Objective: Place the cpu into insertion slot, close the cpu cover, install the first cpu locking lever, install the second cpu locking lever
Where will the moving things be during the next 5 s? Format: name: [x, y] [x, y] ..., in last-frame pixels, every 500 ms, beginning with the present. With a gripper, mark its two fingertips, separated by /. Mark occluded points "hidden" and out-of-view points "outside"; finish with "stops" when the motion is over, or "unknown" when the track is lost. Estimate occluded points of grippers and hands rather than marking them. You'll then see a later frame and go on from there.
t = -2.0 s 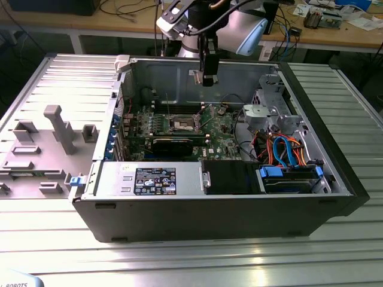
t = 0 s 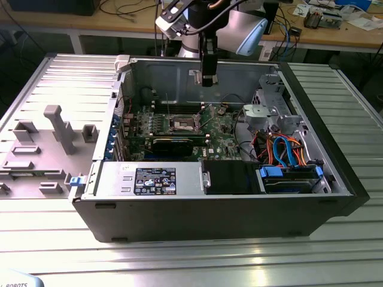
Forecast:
gripper: [207, 85]/[205, 73] [206, 85]/[206, 73] [206, 85]/[206, 73] [206, 85]/[206, 74] [205, 86]/[206, 74] [205, 86]/[206, 75] [205, 87]/[205, 76] [204, 88]/[204, 76] [204, 89]/[204, 78] stops

